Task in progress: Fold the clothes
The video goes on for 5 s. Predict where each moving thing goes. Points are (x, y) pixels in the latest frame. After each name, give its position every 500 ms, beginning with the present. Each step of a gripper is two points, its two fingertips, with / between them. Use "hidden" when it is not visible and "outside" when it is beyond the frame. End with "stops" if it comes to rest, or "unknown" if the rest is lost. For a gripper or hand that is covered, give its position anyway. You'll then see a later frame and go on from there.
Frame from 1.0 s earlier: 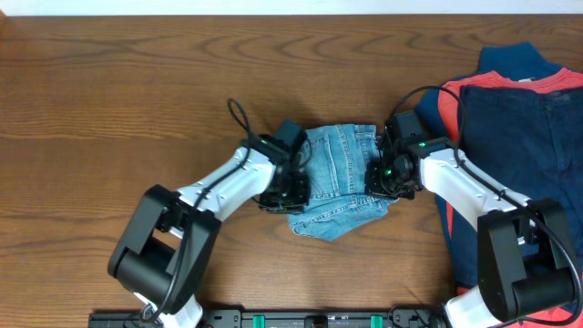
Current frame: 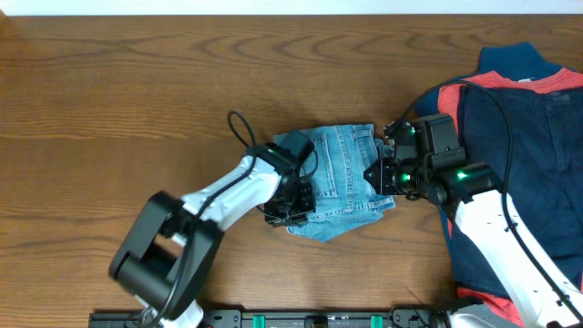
light blue denim shorts: (333, 180) (333, 151) (330, 138) (326, 125) (337, 121) (333, 139) (199, 119) (127, 109) stops
robot's left gripper: (305, 222)/(306, 221) (272, 135)/(273, 135) (288, 173)/(312, 161) (286, 160)/(315, 140) (314, 135)/(319, 130) (301, 146)/(303, 145) (140, 122)/(140, 120) (111, 145)/(114, 123) (115, 150)/(141, 124) (148, 179)/(202, 185) (133, 219)/(189, 220)
robot's right gripper: (365, 174)/(370, 174) (367, 168)/(376, 168) (346, 152)/(355, 153) (346, 155)/(352, 156) (346, 157)/(352, 158) (358, 174)/(364, 175) (369, 153)/(378, 154) (369, 158)/(389, 160) (375, 146)/(416, 146) (403, 159)/(450, 159) (404, 159)/(451, 159)

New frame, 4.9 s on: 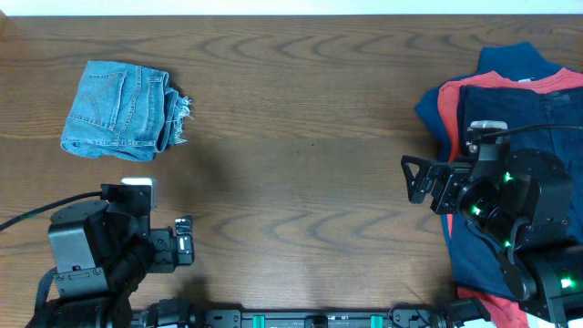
robot's left gripper: (134, 219)/(189, 220) (132, 219)/(188, 220) (122, 174)/(185, 180) (149, 189)/(202, 194) (159, 183)/(209, 188) stops
robot's right gripper: (404, 159)/(451, 159) (404, 162)/(451, 164) (404, 163)/(451, 165) (404, 163)/(451, 165) (404, 164)/(451, 165) (404, 164)/(451, 165) (408, 160)/(457, 161) (460, 158)/(518, 165) (440, 182)/(490, 188) (432, 180)/(479, 186) (432, 180)/(479, 186)

